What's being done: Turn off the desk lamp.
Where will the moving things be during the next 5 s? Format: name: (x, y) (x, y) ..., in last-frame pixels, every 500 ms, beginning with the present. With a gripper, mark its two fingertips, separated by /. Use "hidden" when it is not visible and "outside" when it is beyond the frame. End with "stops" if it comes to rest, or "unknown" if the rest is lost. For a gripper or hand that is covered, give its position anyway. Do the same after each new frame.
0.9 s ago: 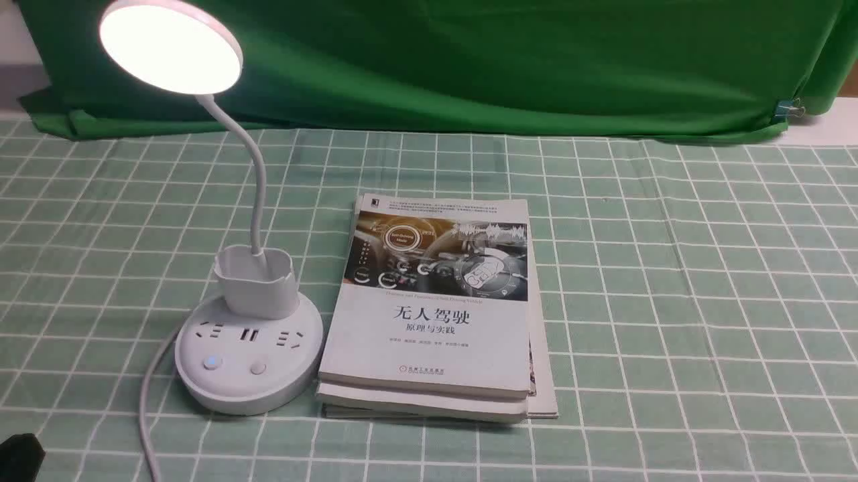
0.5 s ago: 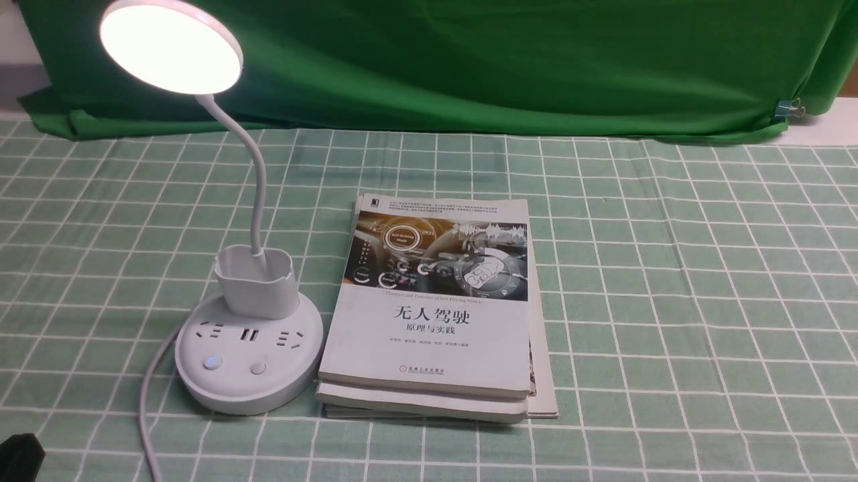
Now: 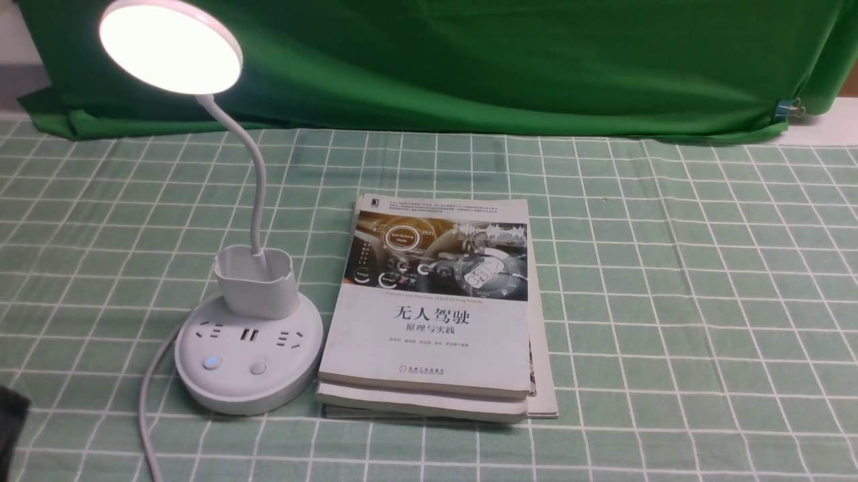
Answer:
robot's left gripper: outside (39, 380)/(39, 380) (191, 419)/(191, 419) (257, 364)/(257, 364) (259, 352)/(259, 352) (265, 370)/(265, 370) (264, 341)/(264, 341) (262, 365)/(262, 365) (254, 339)/(254, 339) (204, 360)/(204, 360) (110, 402)/(110, 402)

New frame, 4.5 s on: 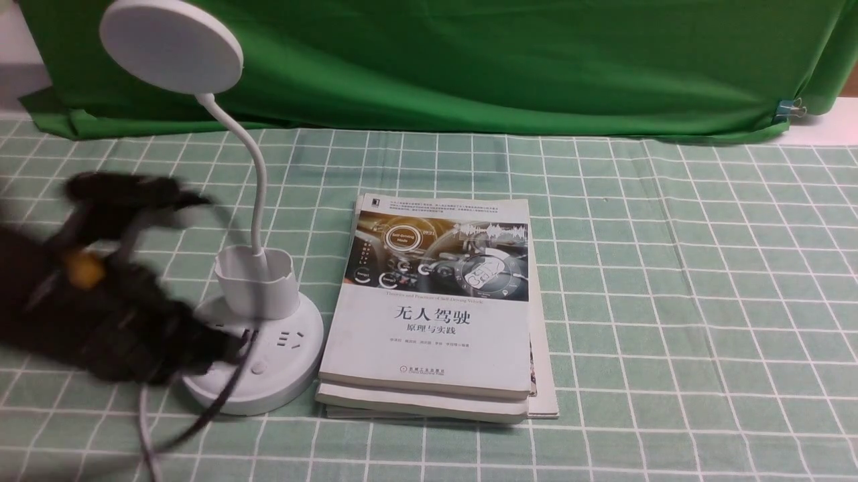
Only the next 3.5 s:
robot's left gripper: (204, 360)/(204, 360) (110, 402)/(110, 402) (106, 401)/(106, 401) (45, 380)/(45, 380) (19, 455)/(19, 455) stops

